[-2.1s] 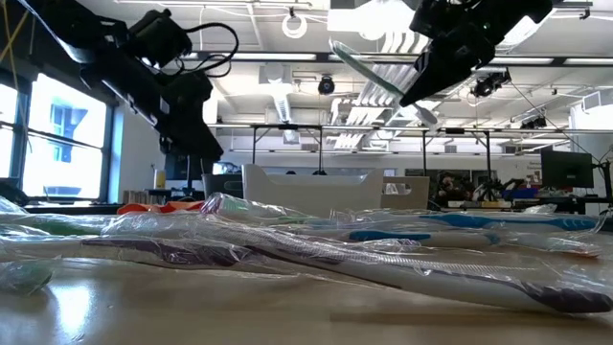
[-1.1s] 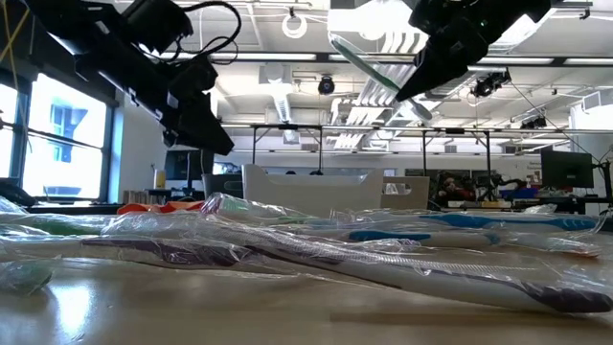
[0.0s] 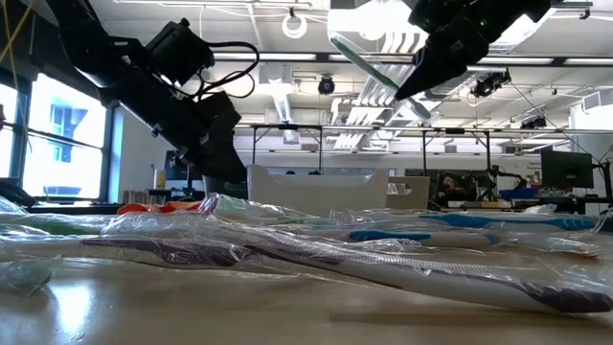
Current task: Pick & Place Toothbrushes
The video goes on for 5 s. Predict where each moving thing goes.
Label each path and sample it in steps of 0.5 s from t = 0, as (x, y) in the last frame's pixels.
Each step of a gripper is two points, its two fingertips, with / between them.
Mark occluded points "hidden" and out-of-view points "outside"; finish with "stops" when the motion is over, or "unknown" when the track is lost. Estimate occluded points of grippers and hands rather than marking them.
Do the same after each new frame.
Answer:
green wrapped toothbrush: (380, 79) (380, 78) (377, 76) (363, 70) (349, 64) (335, 62) (320, 79) stops
robot's left gripper: (242, 182)/(250, 179) (240, 170)/(247, 168) (237, 114)/(243, 111) (245, 87)/(251, 81) (250, 81)/(254, 75) (264, 74)/(266, 66) (282, 69)/(282, 61) (298, 70)/(296, 62) (299, 66)/(298, 58) (314, 67)/(314, 59) (314, 66)/(314, 62)
robot's right gripper: (397, 98)/(397, 98) (397, 97)/(396, 97) (395, 95)/(395, 95) (377, 84)/(377, 84) (356, 91)/(356, 91) (350, 80)/(350, 80) (331, 101)/(331, 102) (326, 103)/(327, 104) stops

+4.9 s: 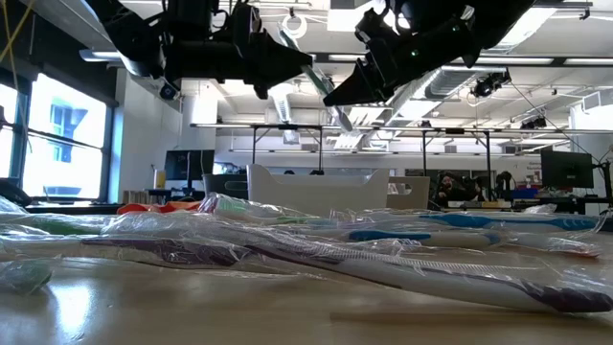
green wrapped toothbrush: (316, 80) (314, 83) (311, 87) (303, 92) (273, 99) (249, 99) (237, 105) hidden hidden hidden hidden
robot's left gripper: (314, 66)/(314, 61) (314, 65)/(314, 63) (313, 68)/(313, 67) (300, 83)/(300, 82) (271, 91)/(272, 89) (249, 87)/(251, 85) (239, 108)/(241, 107) (252, 156)/(254, 155) (249, 164)/(251, 162) (243, 167)/(250, 163) (246, 162)/(256, 156)
robot's right gripper: (326, 103)/(326, 103) (327, 103)/(327, 104) (325, 102)/(327, 105) (355, 92)/(354, 97) (359, 105)/(360, 109) (360, 106)/(360, 109) stops

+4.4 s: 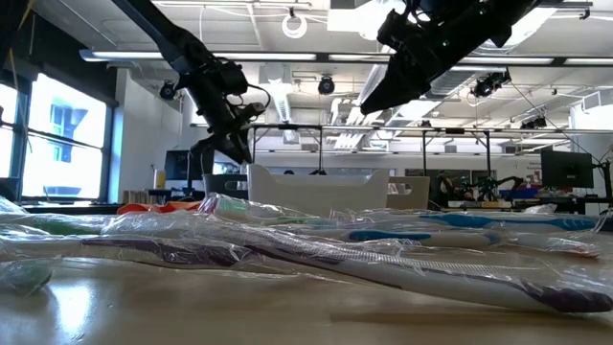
robot's left gripper: (244, 167)/(249, 164) (244, 166)/(254, 160) (260, 149)/(264, 146) (275, 140)/(275, 139) (294, 129)/(295, 128) (311, 117)/(311, 116) (319, 112)/(319, 112) (275, 67)/(275, 67) (215, 40)/(215, 40) (179, 44)/(179, 44) (189, 42)/(188, 42)
robot's right gripper: (363, 110)/(363, 113) (363, 110)/(363, 113) (363, 111)/(364, 113) (363, 111)/(363, 113) (364, 111)/(364, 113) (364, 111)/(363, 113) (363, 110)/(363, 112) (360, 106)/(360, 109) (355, 100)/(356, 103) (355, 99)/(356, 103) (350, 93)/(355, 101)

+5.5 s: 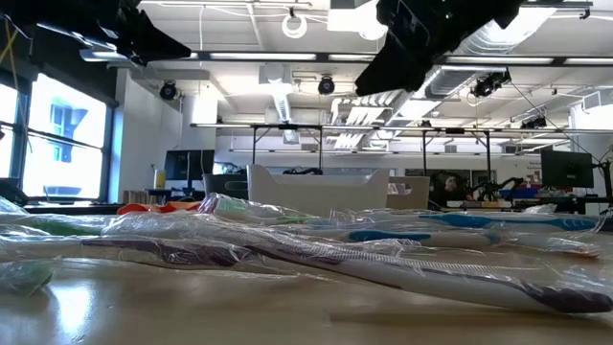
blue wrapped toothbrush: (482, 221) (482, 221) (482, 221) (482, 221) (482, 221) (480, 221) (481, 220) (471, 192) (453, 154) (428, 132) (393, 117)
robot's right gripper: (358, 86)/(359, 93) (406, 95)/(404, 103) (463, 112)/(460, 122) (501, 155)/(495, 163) (545, 200)/(535, 204) (535, 224)/(528, 224) (528, 224)/(528, 224) (523, 199)/(522, 199) (493, 137)/(493, 137) (481, 123)/(481, 123) (421, 93)/(421, 94)

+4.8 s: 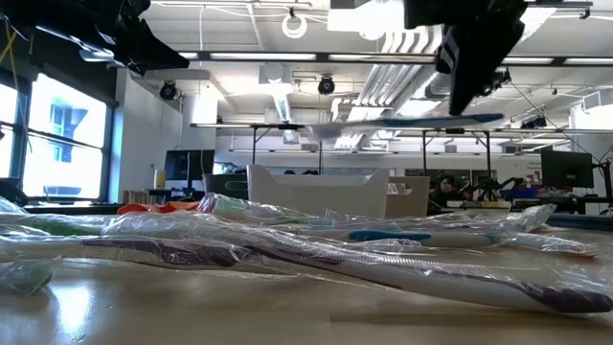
blue wrapped toothbrush: (407, 124) (373, 107) (338, 90) (306, 88) (307, 126) (310, 153) (314, 163) (317, 169) (316, 169) (315, 169) hidden
robot's right gripper: (454, 112)/(454, 112) (382, 91)/(382, 91) (339, 79)/(339, 79) (325, 99)/(326, 99) (326, 150)/(326, 150) (323, 145)/(324, 145) (353, 160)/(353, 160) (355, 164)/(355, 164) (352, 165)/(352, 165) stops

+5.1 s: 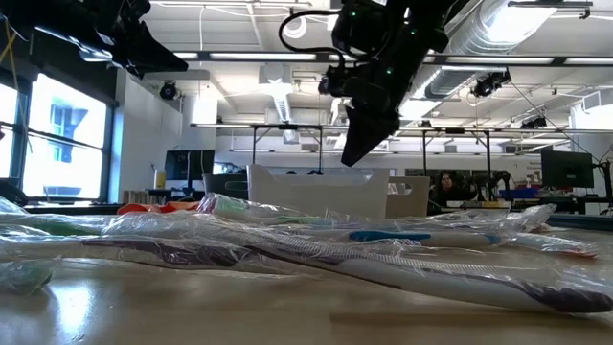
robot's left gripper: (189, 67)/(189, 67) (189, 67)/(189, 67) (189, 67)/(189, 67) (189, 67)/(189, 67) (189, 67)/(189, 67) (187, 71)/(187, 70) (187, 72)/(187, 72) (187, 72)/(187, 72) (198, 38)/(198, 37) (196, 45)/(196, 45) (196, 46)/(196, 46)
robot's right gripper: (346, 162)/(349, 163) (341, 159)/(345, 161) (340, 158)/(344, 161) (327, 150)/(332, 153) (340, 122)/(344, 126) (367, 118)/(370, 121) (386, 76)/(389, 81) (391, 79)/(395, 84) (411, 135)/(420, 141) (430, 152)/(442, 157) (414, 140)/(425, 146)

